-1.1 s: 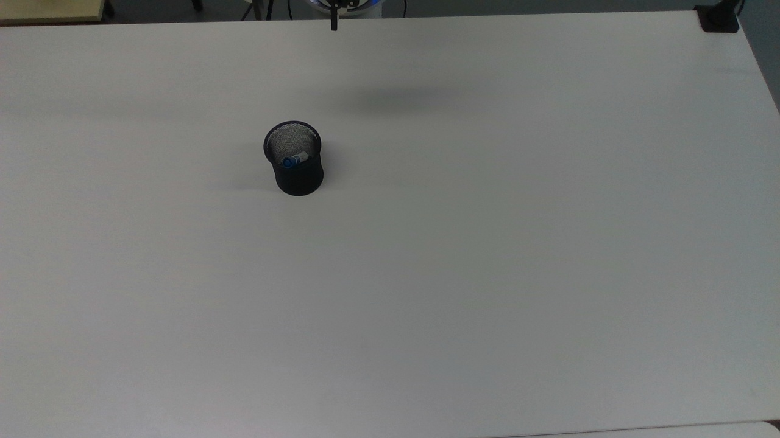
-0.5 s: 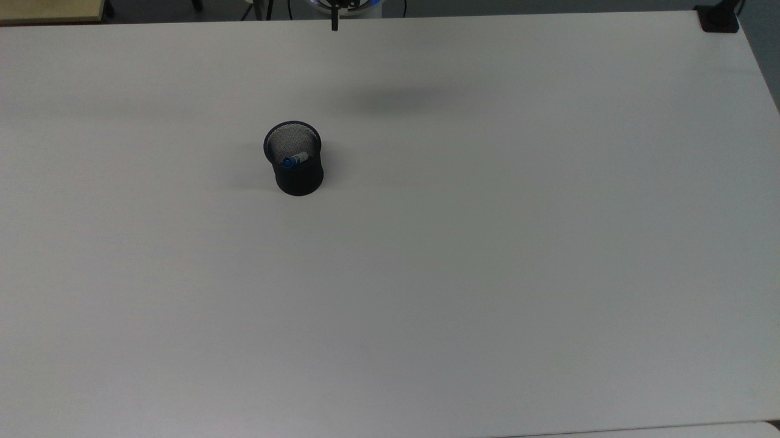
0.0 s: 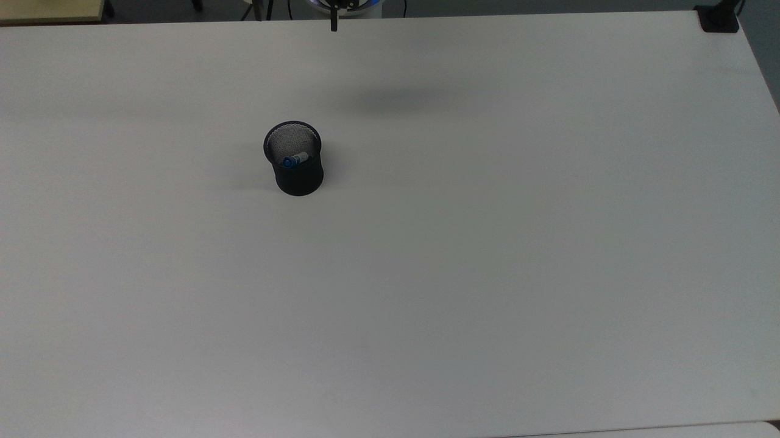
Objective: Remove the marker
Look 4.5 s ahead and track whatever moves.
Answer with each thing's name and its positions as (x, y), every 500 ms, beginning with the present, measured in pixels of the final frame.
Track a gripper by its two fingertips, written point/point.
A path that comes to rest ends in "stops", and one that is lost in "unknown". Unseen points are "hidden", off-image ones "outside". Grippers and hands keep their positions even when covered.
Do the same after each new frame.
blue and white marker: (300, 158) (300, 158) (300, 158) (300, 158) (301, 159) (297, 152) (287, 128) (382, 109) (447, 112) (439, 144)
gripper: (263, 16)/(332, 25) (266, 49)/(333, 58) (260, 118)/(319, 126) (270, 157)/(302, 160) (279, 171)/(297, 172) (281, 170)/(292, 170) (260, 132)/(272, 133) (380, 120)/(393, 120) (447, 133)/(458, 132) (432, 142)/(459, 141)

